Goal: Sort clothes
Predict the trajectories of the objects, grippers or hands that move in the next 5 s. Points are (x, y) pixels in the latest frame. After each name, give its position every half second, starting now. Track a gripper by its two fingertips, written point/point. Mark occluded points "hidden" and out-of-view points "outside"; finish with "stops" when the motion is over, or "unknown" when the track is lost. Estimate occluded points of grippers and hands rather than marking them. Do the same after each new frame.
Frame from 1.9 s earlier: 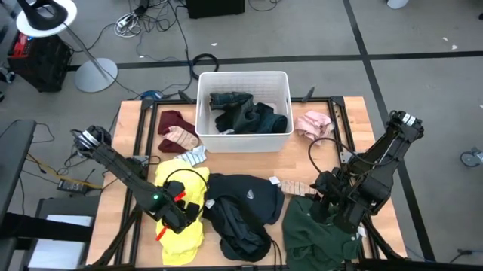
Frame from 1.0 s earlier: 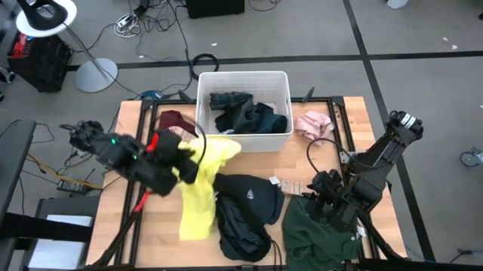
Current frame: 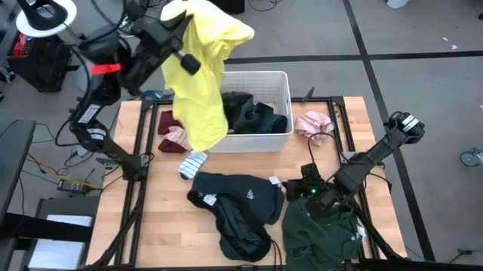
yellow shirt: (202, 66) (224, 57) (225, 90) (227, 115) (227, 120) (225, 125) hidden hidden (226, 126) stops
robot's left gripper: (187, 12)/(187, 12) outside (217, 41)/(217, 42) (231, 100)/(231, 100) (228, 113)/(228, 113) (224, 121)/(228, 126) (234, 109)/(237, 116) (244, 128)/(247, 137) (243, 180)/(246, 191) (230, 199)/(231, 206) (202, 202)/(202, 209)
robot's right gripper: (283, 183)/(288, 182) (277, 177)/(283, 176) (276, 175)/(281, 174) (275, 176)/(280, 174) (271, 177)/(276, 176) (271, 177)/(276, 176) (272, 189)/(276, 186) (282, 201)/(286, 197) (287, 197)/(290, 192) (283, 193)/(285, 188) (262, 194)/(265, 190)

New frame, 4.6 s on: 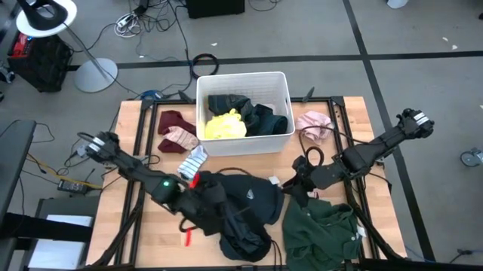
navy hooded garment: (241, 212) (241, 212) (241, 212) (240, 212) (239, 213) (239, 213) (239, 214) (238, 214) (234, 204) (229, 168) (231, 124)
robot's left gripper: (225, 199)/(227, 206) (197, 201)/(197, 208) (187, 196)/(186, 203) (189, 194)/(188, 201) stops
robot's right gripper: (281, 191)/(283, 187) (256, 196)/(259, 191) (238, 209)/(242, 204) (238, 217)/(242, 212) (240, 210)/(240, 210) (240, 189)/(240, 189) (233, 198)/(236, 192) (233, 205)/(235, 200) (230, 186)/(230, 186) (221, 134)/(221, 134) (246, 53)/(246, 53)

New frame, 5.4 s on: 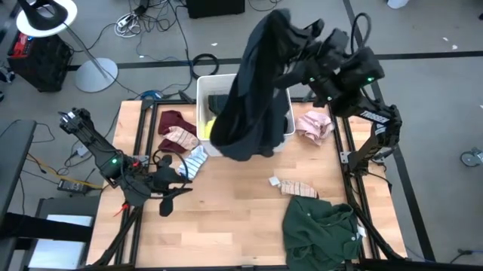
navy hooded garment: (254, 94) (267, 83) (269, 77) (272, 72) (270, 54) (247, 88) (243, 105) (243, 109) (247, 109) stops
robot's left gripper: (192, 182)/(193, 189) (196, 174)/(197, 180) (201, 158)/(203, 164) (201, 155)/(203, 160) (200, 153)/(203, 159) (201, 155)/(203, 161) (199, 157)/(201, 163) (198, 156)/(200, 161) (193, 149)/(195, 154) (192, 146)/(195, 151) (191, 144)/(195, 149)
robot's right gripper: (278, 15)/(278, 15) outside outside outside outside (228, 26)/(228, 26) (258, 85)/(258, 85) (231, 111)/(231, 111) (246, 127)/(246, 127) (252, 127)/(253, 126) (242, 111)/(247, 108)

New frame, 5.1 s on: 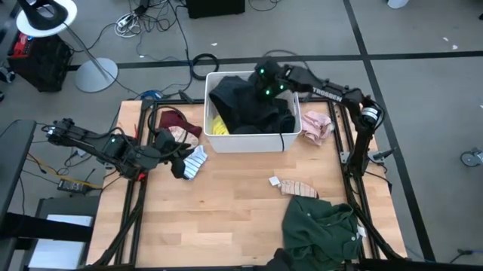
robot's left gripper: (191, 144)/(195, 149) (186, 149)/(188, 154) (180, 146)/(182, 152) (180, 147)/(181, 153) (180, 147)/(181, 153) (180, 147)/(182, 152) (180, 147)/(182, 152) (180, 147)/(182, 152) (180, 145)/(181, 150) (178, 137)/(180, 142) (177, 134)/(180, 139)
robot's right gripper: (243, 106)/(248, 102) (264, 102)/(270, 98) (265, 122)/(273, 118) (273, 153)/(279, 150) (296, 156)/(301, 155) (283, 149)/(292, 145) (281, 142)/(287, 140) (274, 137)/(274, 137) (270, 101)/(270, 101) (262, 107)/(263, 106) (272, 89)/(278, 86)

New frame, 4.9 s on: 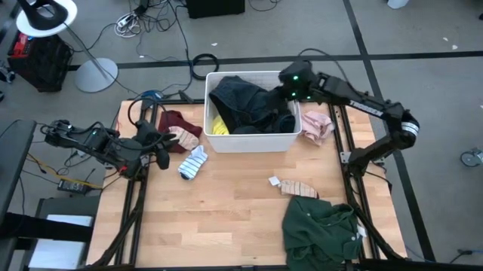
pink garment: (316, 126) (316, 126) (316, 126) (316, 126) (317, 122) (317, 119) (315, 102) (297, 84) (271, 95) (259, 100) (261, 99)
robot's left gripper: (177, 135)/(180, 139) (177, 134)/(180, 139) (177, 134)/(180, 139) (178, 134)/(181, 139) (177, 134)/(181, 139) (177, 134)/(181, 139) (177, 134)/(181, 139) (177, 134)/(181, 139) (178, 136)/(181, 140) (179, 137)/(182, 141) (183, 143)/(185, 148)
robot's right gripper: (268, 93)/(273, 91) (299, 88)/(306, 86) (318, 122)/(328, 121) (308, 132)/(320, 133) (310, 132)/(313, 132) (313, 130)/(313, 130) (317, 89)/(317, 89) (291, 60)/(291, 60) (254, 84)/(254, 83) (254, 112)/(257, 110) (264, 110)/(273, 106)

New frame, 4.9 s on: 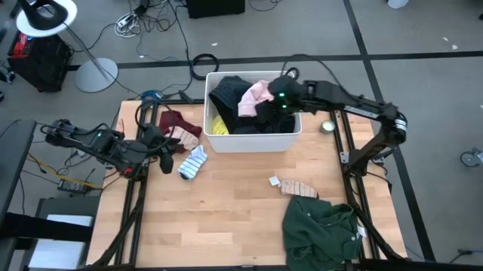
light blue striped socks: (192, 162) (192, 162) (192, 162) (193, 162) (193, 162) (197, 157) (214, 136) (227, 119) (224, 122) stops
robot's left gripper: (182, 140)/(184, 145) (190, 162)/(191, 168) (184, 164)/(187, 167) (183, 161)/(187, 164) (187, 160)/(191, 163) (192, 165)/(192, 165) (212, 154)/(212, 154) (218, 107)/(218, 107) (217, 99)/(221, 102) (186, 106)/(191, 112) (182, 126)/(186, 129)
robot's right gripper: (260, 108)/(268, 104) (284, 127)/(293, 123) (292, 164)/(302, 161) (298, 188)/(308, 186) (304, 204)/(314, 200) (311, 216)/(319, 212) (300, 217)/(304, 214) (307, 193)/(309, 192) (296, 188)/(297, 187) (294, 187)/(295, 186) (290, 184)/(291, 183)

